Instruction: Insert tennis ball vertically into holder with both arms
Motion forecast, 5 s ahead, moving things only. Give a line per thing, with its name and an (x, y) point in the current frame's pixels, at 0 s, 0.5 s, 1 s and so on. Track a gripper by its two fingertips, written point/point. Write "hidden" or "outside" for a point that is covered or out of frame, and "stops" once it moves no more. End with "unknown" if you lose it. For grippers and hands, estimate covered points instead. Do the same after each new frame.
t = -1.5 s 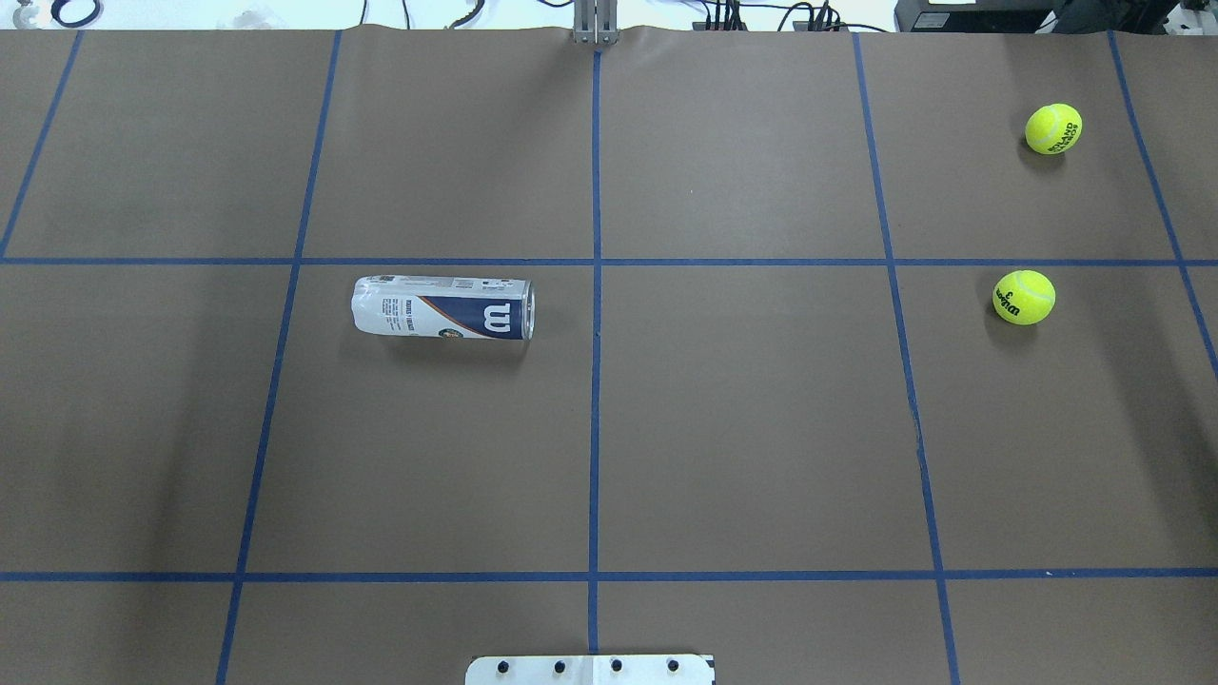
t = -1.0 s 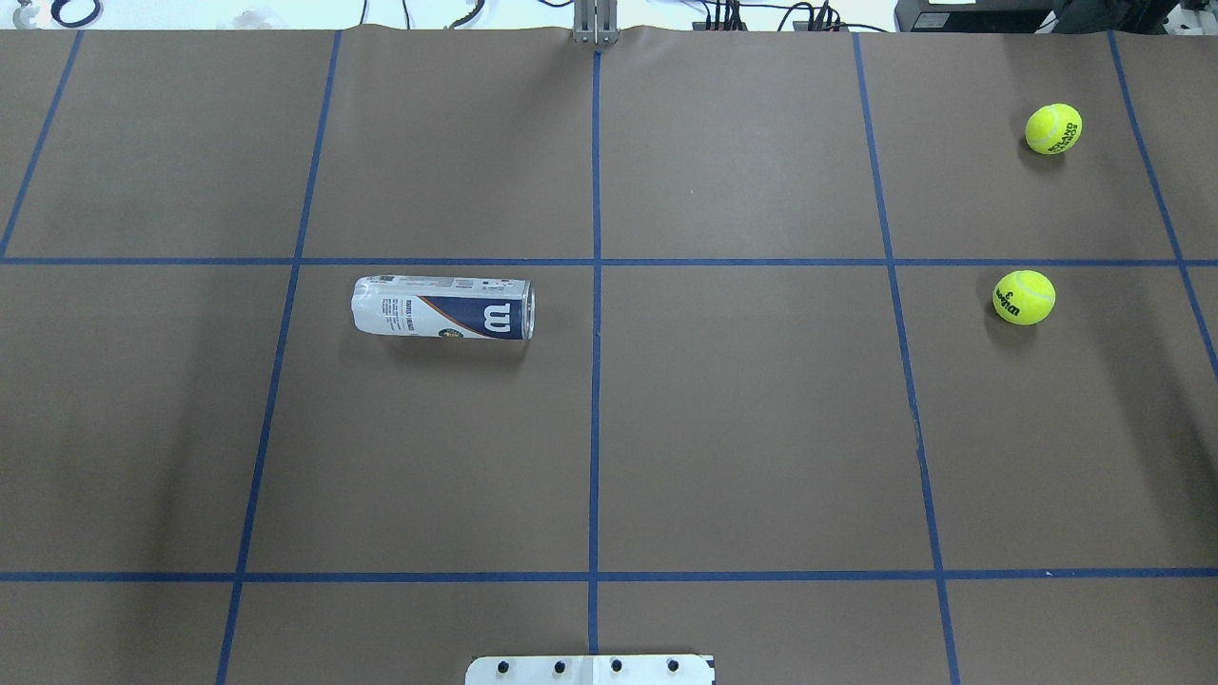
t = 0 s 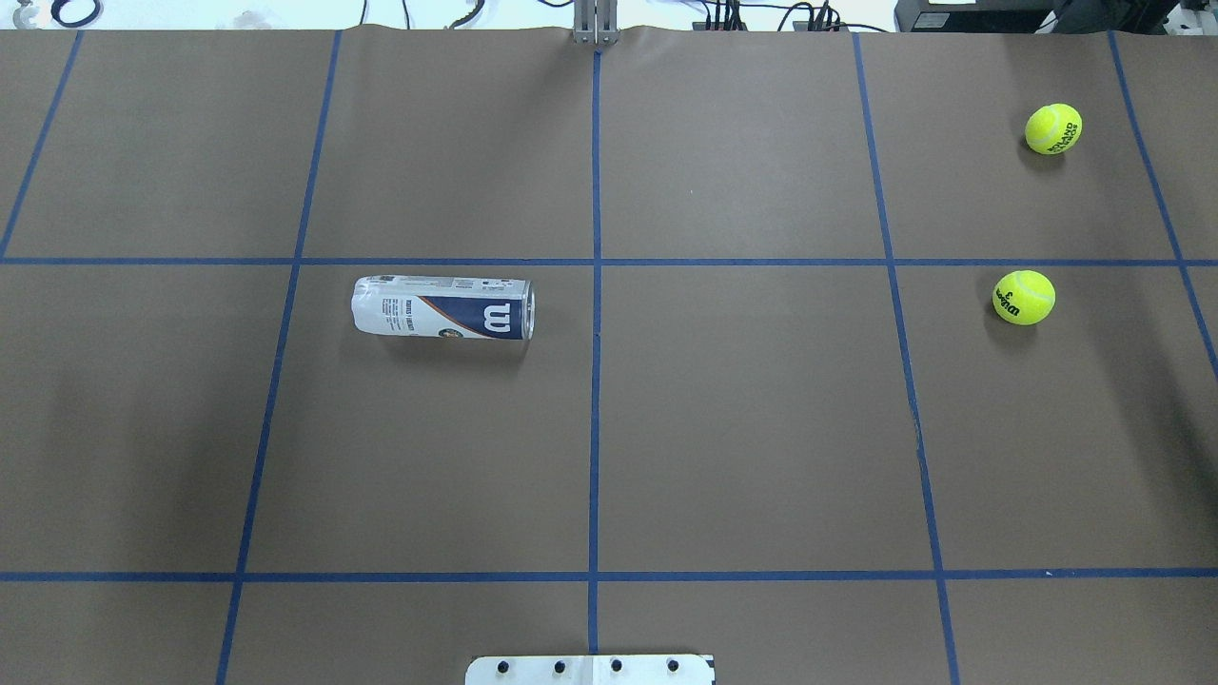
robot's left gripper: outside outside (84, 68)/(133, 117) (319, 95)/(357, 159) (453, 194)/(471, 263) (499, 238)/(499, 310) (518, 256)/(516, 326) (517, 272)/(515, 339) (519, 283)/(517, 348) (519, 293)/(516, 357) (521, 298)/(518, 353)

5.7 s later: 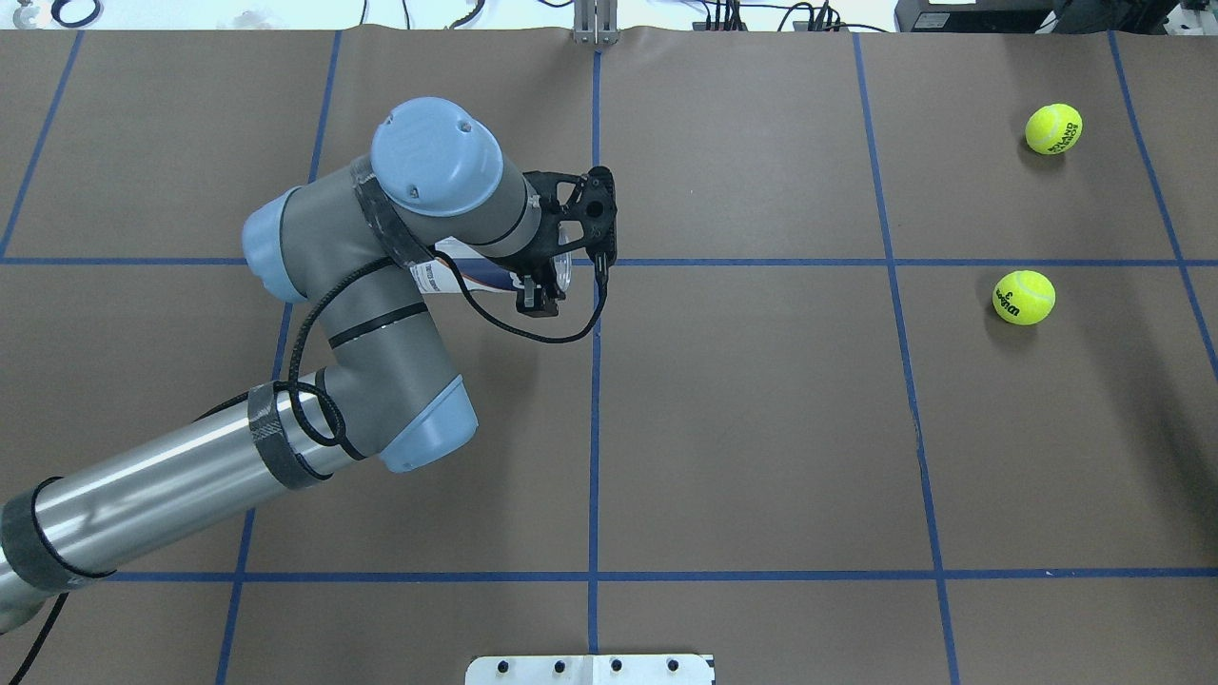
Wilson tennis ball can: (481, 264) (552, 238) (610, 214) (619, 196) (610, 236) (606, 267) (603, 274) (600, 282) stops
robot's left gripper: (554, 234)/(556, 293) (620, 181)/(638, 245) (650, 135)/(683, 194) (631, 120)/(666, 175) (612, 171)/(646, 224) (614, 214)/(645, 267) (618, 227)/(648, 281) (610, 220)/(645, 280) (595, 222)/(632, 287) stops
robot's right gripper: outside outside outside outside outside outside (1171, 233)/outside (1150, 237)/outside (1146, 242)/(1216, 233) (1113, 282)/(1181, 271) (1034, 300)/(1101, 290)

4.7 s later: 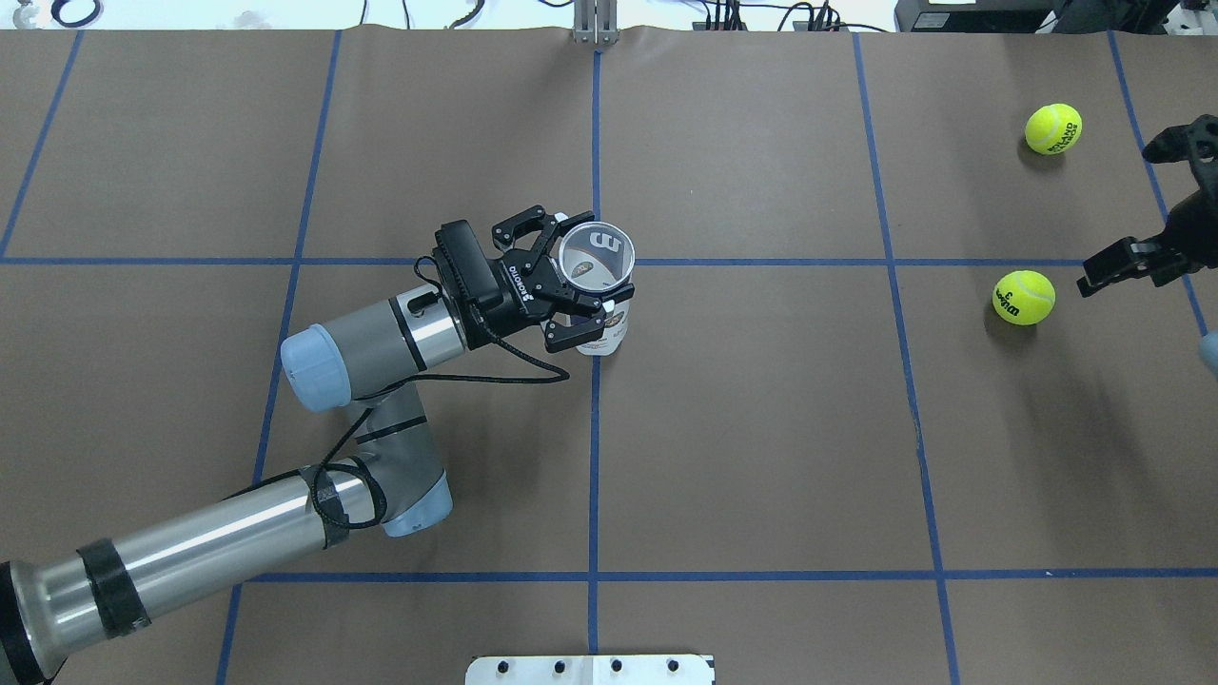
yellow Wilson tennis ball: (1024, 297) (1024, 297) (1024, 297) (1013, 293) (963, 262) (865, 205) (759, 181) (648, 195) (597, 210) (602, 265) (607, 308)
robot's right gripper: (1083, 290)/(1150, 280) (1015, 302)/(1082, 291) (989, 298)/(1054, 287) (985, 304)/(1041, 293) (937, 270)/(982, 264) (838, 201)/(890, 207) (717, 170)/(775, 188) (588, 178)/(651, 198) (568, 202)/(630, 219) (553, 206)/(641, 230) (555, 208)/(644, 230)

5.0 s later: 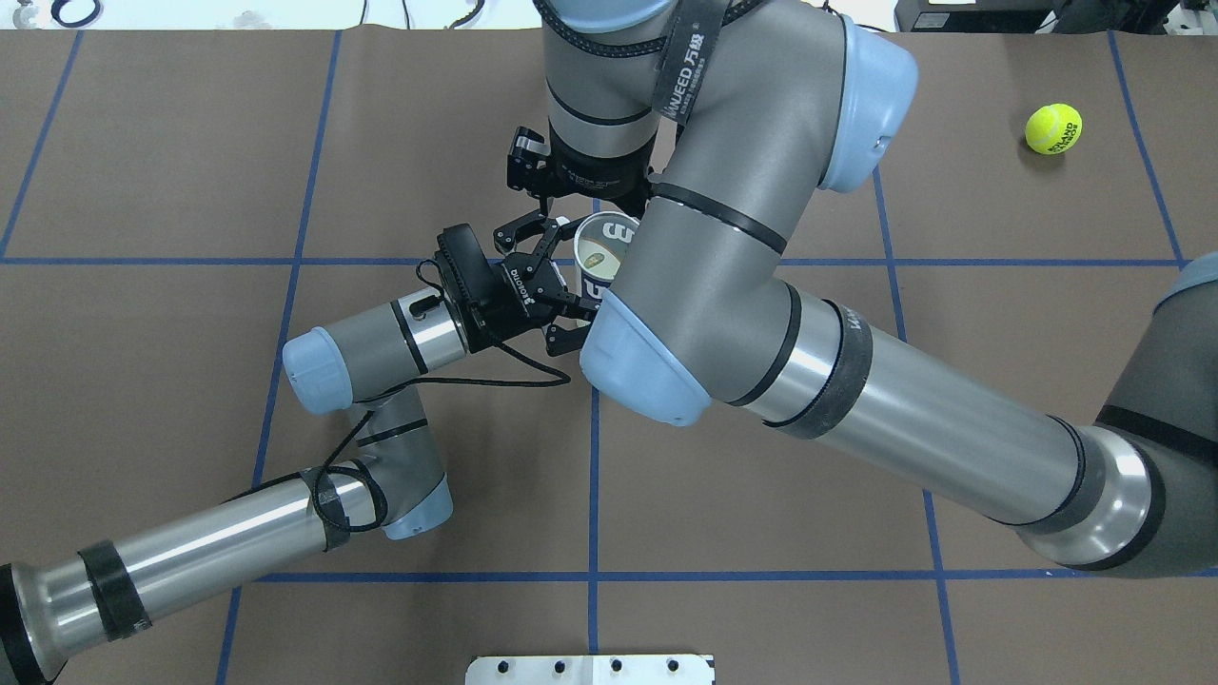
yellow Roland Garros tennis ball: (1052, 129) (1052, 129) (1052, 129) (1052, 129) (1052, 129) (1054, 129) (1056, 129) (1044, 100) (1005, 68) (922, 70) (808, 118)
robot's right gripper: (554, 209)/(643, 230) (670, 172)/(758, 176) (845, 85)/(925, 73) (957, 63)/(1025, 46) (1011, 98)/(1074, 81) (1022, 128)/(1084, 105) (1026, 147)/(1086, 123) (1030, 122)/(1076, 105) (974, 78)/(1022, 71) (891, 61)/(941, 66) (767, 96)/(823, 113)

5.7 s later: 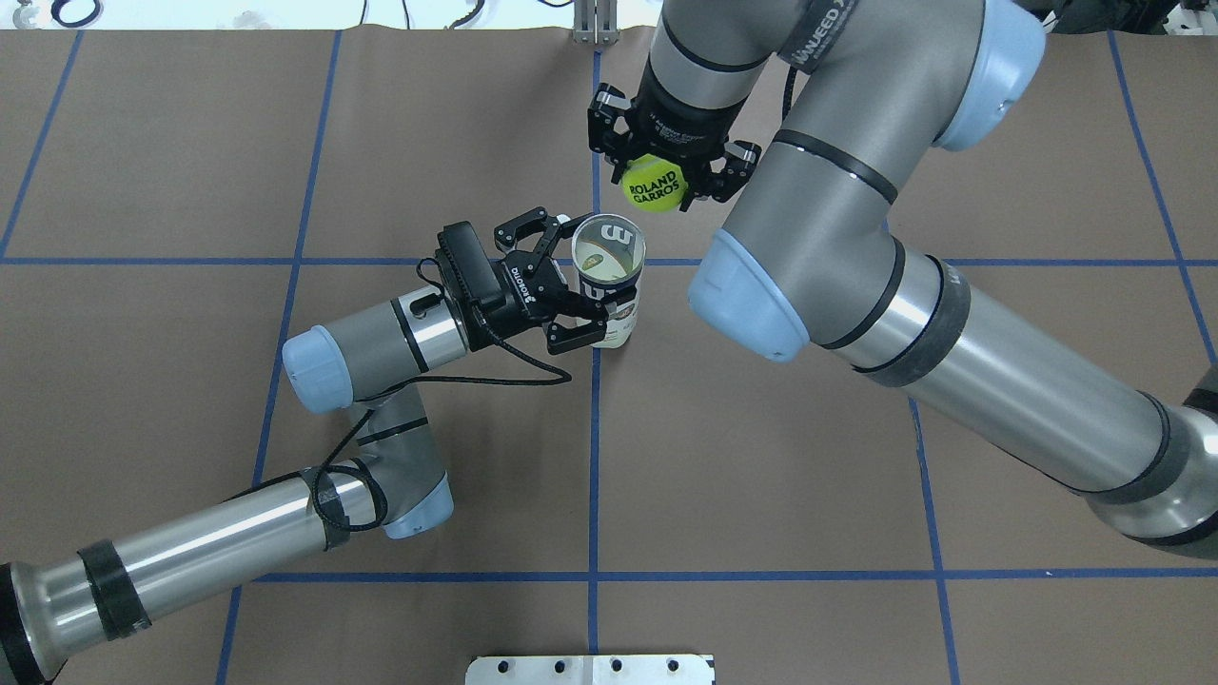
yellow Roland Garros tennis ball: (655, 183) (622, 224) (613, 239) (611, 278) stops
robot's left gripper: (596, 222)/(633, 288) (597, 223)/(634, 289) (597, 223)/(634, 288) (597, 221)/(634, 287) (596, 220)/(634, 285) (595, 201)/(633, 268) (597, 182)/(638, 252) (496, 137)/(541, 206) (376, 104)/(421, 168) (226, 45)/(268, 102) (57, 18)/(114, 66)
robot's right gripper: (621, 180)/(680, 203) (590, 221)/(650, 243) (583, 229)/(645, 251) (566, 219)/(651, 249) (583, 211)/(669, 235) (739, 139)/(825, 147) (916, 98)/(999, 89) (1067, 98)/(1142, 82) (1212, 170)/outside outside outside

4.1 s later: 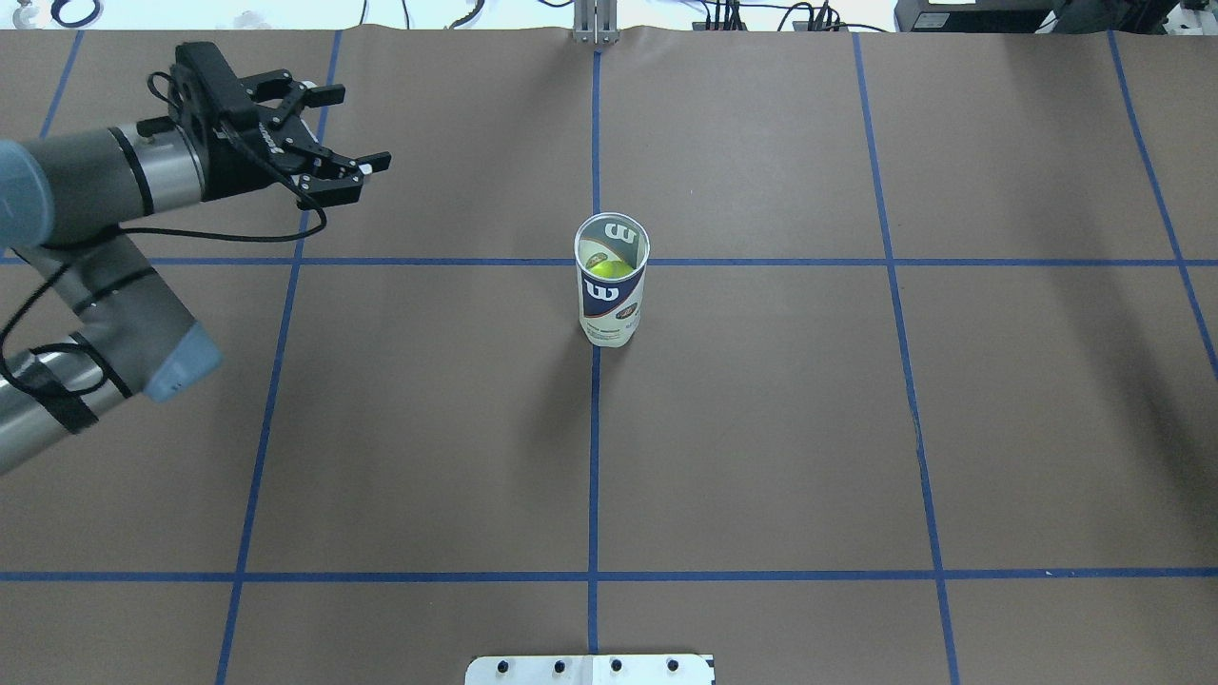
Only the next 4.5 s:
robot's left gripper: (340, 94)/(383, 157) (170, 18)/(217, 71) (15, 49)/(77, 92) outside outside outside outside stops

